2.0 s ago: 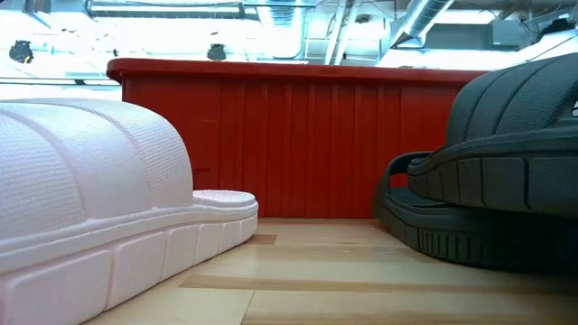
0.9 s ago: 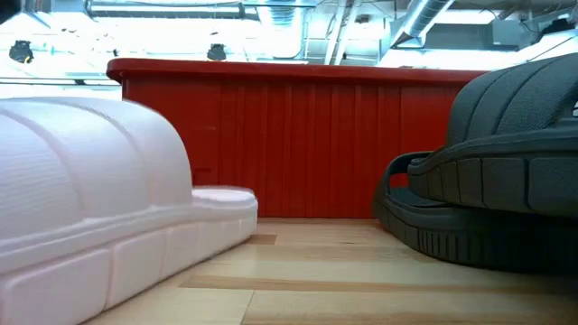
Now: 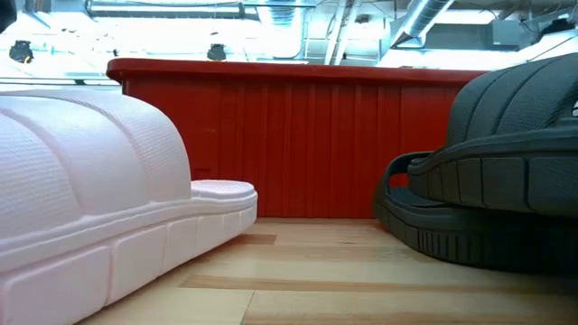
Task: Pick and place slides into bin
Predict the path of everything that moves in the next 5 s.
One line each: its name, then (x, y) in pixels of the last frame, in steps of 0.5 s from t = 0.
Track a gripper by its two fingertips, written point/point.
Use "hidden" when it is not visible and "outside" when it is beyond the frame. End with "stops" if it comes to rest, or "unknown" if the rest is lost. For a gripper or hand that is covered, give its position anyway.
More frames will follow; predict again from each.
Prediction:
pink slide sandal: (107, 195) (122, 201) (103, 141) (160, 86) (237, 39) (298, 2) hidden hidden hidden hidden hidden
right gripper: outside outside outside outside outside outside outside outside (518, 63)/(540, 72) (513, 53)/(532, 62) (505, 40)/(522, 49)

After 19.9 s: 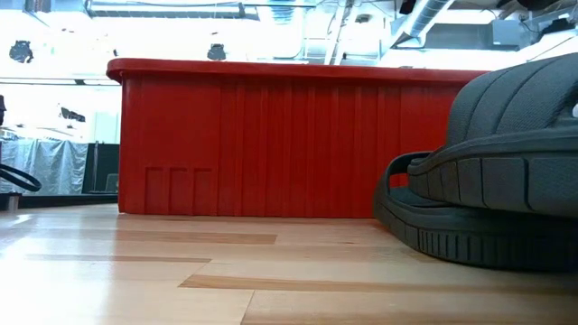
pink slide sandal: hidden hidden hidden hidden hidden hidden (279, 7) (238, 32) (247, 69) (247, 97) hidden
left gripper: outside outside outside outside outside outside outside outside (240, 32)/(244, 38) (238, 68)/(242, 74) (242, 105)/(248, 108)
right gripper: outside outside outside outside outside outside (397, 24)/(389, 1) (407, 24)/(399, 2) (412, 42)/(400, 25) (415, 47)/(402, 33) (419, 51)/(404, 42)

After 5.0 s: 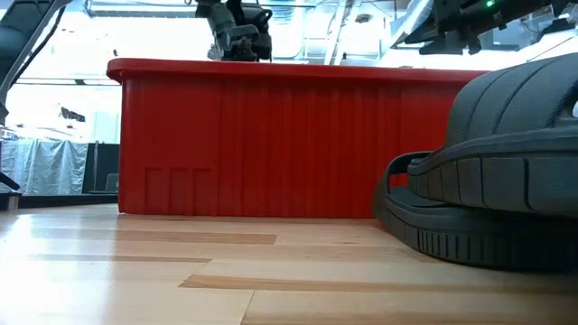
left gripper: (242, 105)/(248, 108) (247, 114)/(254, 117) (248, 116)/(255, 120) (252, 121)/(259, 125) (250, 118)/(257, 122) (251, 121)/(258, 125) (250, 124)/(261, 127) (250, 126)/(264, 129) (246, 126)/(269, 130) (241, 115)/(268, 119) (230, 70)/(255, 74)

